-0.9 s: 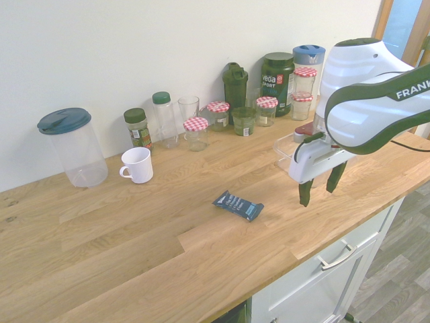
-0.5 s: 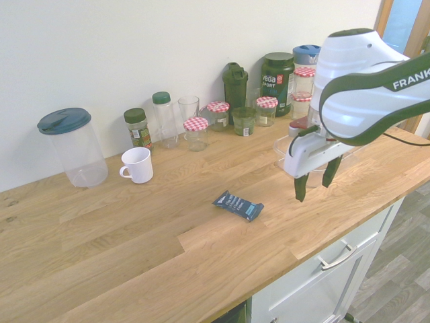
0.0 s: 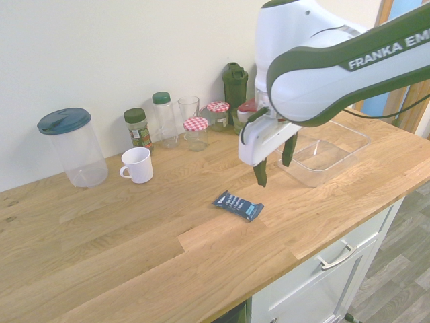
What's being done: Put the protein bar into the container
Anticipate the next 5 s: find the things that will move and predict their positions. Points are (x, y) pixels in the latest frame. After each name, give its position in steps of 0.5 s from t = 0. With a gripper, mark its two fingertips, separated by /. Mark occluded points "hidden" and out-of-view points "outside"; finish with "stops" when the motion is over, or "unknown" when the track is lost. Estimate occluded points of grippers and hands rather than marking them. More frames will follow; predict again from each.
blue protein bar: (238, 206) (238, 206) (238, 206) (238, 206) (238, 206) (238, 205) (239, 199) (240, 192) (253, 170) (301, 123) (329, 120)
robot gripper: (263, 186)/(286, 166) (249, 195)/(270, 174) (236, 204)/(255, 183) (226, 212)/(243, 190) (226, 213)/(242, 192) (226, 213)/(242, 193) (228, 205)/(240, 188) (229, 196)/(238, 183) (242, 172)/(249, 162) (289, 123)/(297, 115) (318, 120)/(326, 113)

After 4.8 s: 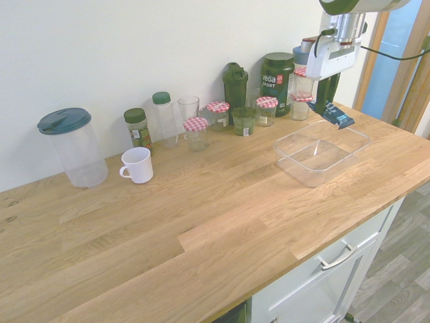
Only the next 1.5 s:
blue protein bar: (331, 113) (326, 130) (332, 140) (331, 146)
robot gripper: (319, 114)/(328, 106) (316, 130)/(324, 123) (322, 140)/(330, 133) (323, 146)/(331, 140)

